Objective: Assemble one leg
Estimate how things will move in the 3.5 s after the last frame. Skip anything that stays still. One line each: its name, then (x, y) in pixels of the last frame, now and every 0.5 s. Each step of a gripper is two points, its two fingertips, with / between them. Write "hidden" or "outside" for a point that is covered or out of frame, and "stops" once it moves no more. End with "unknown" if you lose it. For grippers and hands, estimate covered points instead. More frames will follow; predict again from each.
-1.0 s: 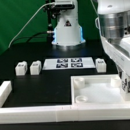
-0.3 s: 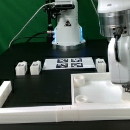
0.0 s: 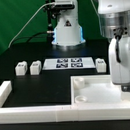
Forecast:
white square tabletop: (100, 92) (100, 92) (100, 92) (100, 92) (100, 92) (101, 90) (100, 87) (97, 92)
white table leg with tags: (127, 87) (127, 87) (127, 87) (127, 87) (126, 86) (128, 86) (127, 86) (123, 87)
gripper: (128, 76)/(127, 88) (124, 76)/outside (117, 79)/outside (117, 81)/outside (124, 81)/outside (128, 80)/outside (129, 79)/(129, 85) outside

